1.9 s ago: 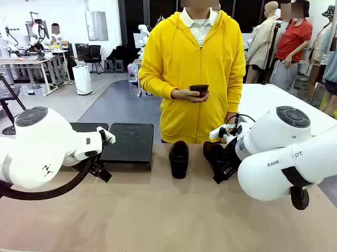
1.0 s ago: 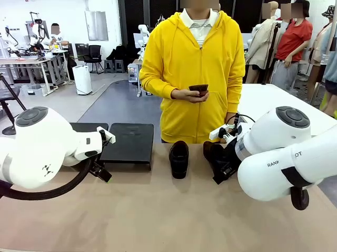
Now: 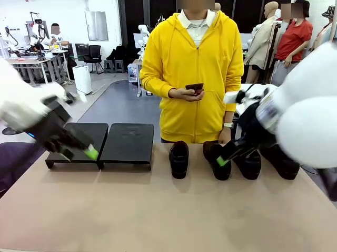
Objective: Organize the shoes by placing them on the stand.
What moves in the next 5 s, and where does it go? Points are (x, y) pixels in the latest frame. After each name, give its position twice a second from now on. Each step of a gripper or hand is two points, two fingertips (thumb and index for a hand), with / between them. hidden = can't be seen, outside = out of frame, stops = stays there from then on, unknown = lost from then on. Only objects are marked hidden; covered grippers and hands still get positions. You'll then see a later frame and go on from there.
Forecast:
black leather shoe: (246, 160) (246, 160) (246, 160) (246, 160) (246, 160) (239, 152) (219, 132) (199, 112) (194, 109) (196, 110) (197, 111)
red-brown shoe brush: (194, 89) (195, 89) (195, 89) (194, 90) (192, 92) (188, 93) (183, 91) (178, 90) (183, 96) (185, 99) (178, 90)
hand on the left: (194, 91)/(204, 92) (195, 91)/(204, 91) (195, 91)/(205, 91) (193, 92)/(203, 93) (190, 94)/(201, 95) (186, 95)/(197, 96) (181, 93)/(191, 95) (175, 91)/(185, 93) (185, 93)/(195, 91) (186, 94)/(196, 94) (177, 88)/(187, 91)
hand on the right: (220, 141)/(223, 144) (220, 142)/(224, 144) (220, 135)/(220, 140) (235, 127)/(235, 133) (249, 142)/(255, 152) (245, 145)/(254, 159) (226, 124)/(233, 140) (206, 104)/(212, 121) (201, 101)/(206, 120) (203, 102)/(209, 121) (205, 102)/(210, 120)
robot's left gripper: (94, 158)/(73, 158) (19, 125)/(3, 136) outside (2, 140)/outside stops
robot's right gripper: (243, 155)/(220, 162) (329, 150)/(301, 151) outside/(335, 140) outside/(327, 145) outside/(327, 145) (331, 142)/(302, 139) (296, 124)/(270, 123) outside outside/(321, 139) (271, 131)/(248, 129) (277, 127)/(254, 124)

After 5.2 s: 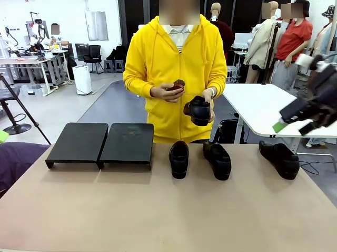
black leather shoe: (197, 111) (197, 109) (221, 126) (241, 141) (245, 153) (249, 162) stops
red-brown shoe brush: (176, 87) (177, 88) (184, 91) (189, 94) (192, 95) (193, 95) (189, 92) (183, 90) (180, 89) stops
hand on the left: (174, 85)/(183, 90) (175, 87)/(184, 92) (181, 90)/(190, 96) (187, 93)/(196, 99) (190, 94)/(198, 100) (191, 94)/(200, 100) (188, 91)/(197, 96) (182, 89)/(191, 94) (178, 88)/(188, 93) stops
hand on the right: (205, 102)/(211, 120) (205, 100)/(210, 119) (231, 119)/(238, 136) (252, 135)/(261, 150) (257, 139)/(266, 152) (253, 142)/(261, 152) (218, 140)/(221, 143) (211, 142)/(216, 145) (210, 142)/(214, 145) stops
robot's right gripper: (296, 133)/(272, 129) (325, 144)/(298, 138) (280, 144)/(257, 140) outside/(332, 132) outside outside (268, 143)/(241, 133) (223, 139)/(200, 131) (223, 143)/(200, 136) (212, 147)/(193, 142) (204, 153)/(185, 148)

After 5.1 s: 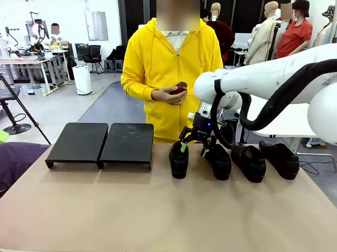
black leather shoe: (179, 160) (179, 160) (178, 157) (177, 154) (175, 152) (189, 191) (192, 200) (170, 205) (152, 208) (149, 208) (149, 208)
black leather shoe: (280, 160) (280, 160) (280, 160) (280, 160) (280, 160) (280, 160) (280, 160) (267, 138) (243, 119) (214, 113) (204, 112)
red-brown shoe brush: (178, 89) (180, 89) (185, 90) (191, 91) (197, 92) (202, 93) (204, 94) (203, 93) (198, 91) (187, 90) (182, 90)
hand on the left: (177, 88)/(186, 92) (179, 88)/(188, 92) (185, 89)/(194, 93) (190, 90)/(199, 95) (196, 91)/(205, 96) (200, 92)/(209, 97) (202, 93)/(211, 98) (202, 92)/(211, 97) (197, 90)/(206, 95) (186, 89)/(195, 94) (181, 87)/(190, 92)
hand on the right: (208, 142)/(212, 145) (212, 142)/(215, 145) (233, 142)/(241, 146) (255, 142)/(266, 147) (277, 142)/(291, 148) (287, 150)/(301, 162) (290, 155)/(301, 167) (276, 133)/(286, 146) (249, 112)/(258, 126) (220, 104)/(226, 120) (209, 102)/(215, 118)
robot's right gripper: (202, 156)/(183, 151) (200, 162)/(181, 158) (194, 162)/(184, 160) (189, 161)/(188, 161) (186, 153)/(185, 153) (202, 192)/(201, 192) (207, 198)/(205, 198) (169, 210)/(167, 210) (162, 214)/(161, 214) (160, 216)/(153, 216) (163, 210)/(142, 208)

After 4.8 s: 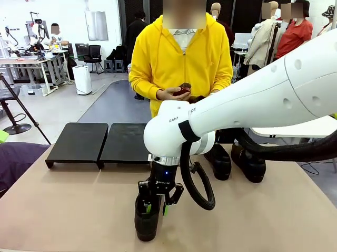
red-brown shoe brush: (182, 90) hidden (184, 87) (192, 89) (199, 91) (203, 93) (201, 91) (201, 91) (202, 92) (199, 92) (198, 92)
hand on the left: (181, 89)/(190, 93) (181, 86)/(190, 91) (184, 82)/(191, 88) (191, 86)/(199, 88) (197, 89)/(207, 89) (200, 91)/(210, 89) (199, 89)/(209, 87) (200, 89)/(210, 88) (201, 90)/(211, 88) (198, 90)/(208, 88) (197, 90)/(207, 88)
robot's left gripper: (2, 140)/outside (2, 140)/outside (2, 140)/outside (2, 140)/outside (2, 140)/outside (2, 140)/outside (2, 140)/outside (2, 140)/outside (2, 140)/outside (98, 166)/(71, 169) (166, 206)/(139, 200)
robot's right gripper: (162, 215)/(147, 214) (172, 195)/(141, 193) (213, 212)/(175, 208) (213, 212)/(175, 208) (299, 138)/(277, 108) outside outside outside stops

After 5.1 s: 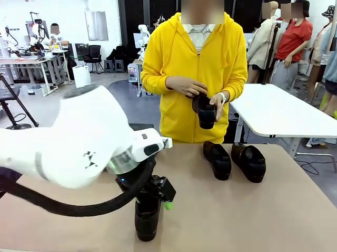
black leather shoe: (149, 208) (149, 208) (149, 208) (149, 208) (148, 208) (142, 198) (123, 166) (90, 154) (96, 152) (54, 136) (47, 133)
robot's left gripper: (171, 206)/(145, 200) (178, 210)/(153, 202) (174, 214)/(149, 207) (170, 215)/(152, 210) (160, 215)/(155, 213) (154, 208)/(153, 207) (120, 161)/(119, 161) (96, 157)/(94, 156) (96, 151)/(95, 151) (48, 135)/(47, 134) (48, 137)/(47, 137)

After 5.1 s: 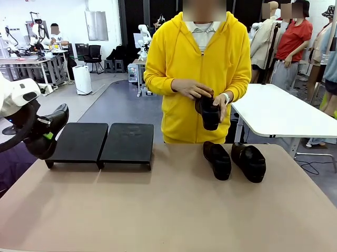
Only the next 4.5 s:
black leather shoe: (47, 132) (55, 125) (64, 131) (67, 133) (67, 135) stops
black leather shoe: (209, 112) (208, 112) (207, 112) (206, 113) (206, 114) (204, 113) (203, 111) (202, 109) stops
red-brown shoe brush: (204, 93) (202, 92) (201, 92) (203, 95) (201, 94) (199, 93) (198, 93) (196, 92) (193, 91) (190, 91)
hand on the left: (203, 92)/(213, 91) (201, 90)/(211, 89) (200, 90)/(210, 89) (201, 92)/(211, 91) (199, 92)/(209, 91) (198, 91)/(208, 90) (196, 90)/(205, 89) (193, 90)/(203, 88) (191, 89)/(201, 87) (188, 88)/(197, 86)
hand on the right: (214, 104)/(221, 122) (213, 104)/(220, 122) (212, 104)/(219, 122) (212, 105)/(219, 123) (211, 106)/(218, 124) (210, 105)/(217, 123) (208, 102)/(216, 120) (207, 101)/(214, 118) stops
robot's left gripper: (48, 136)/(47, 136) (55, 129)/(54, 128) (67, 135)/(66, 135) (69, 136)/(68, 136) (73, 138)/(64, 137) (78, 136)/(61, 133) (64, 111)/(45, 107) (35, 119)/(19, 120) outside outside

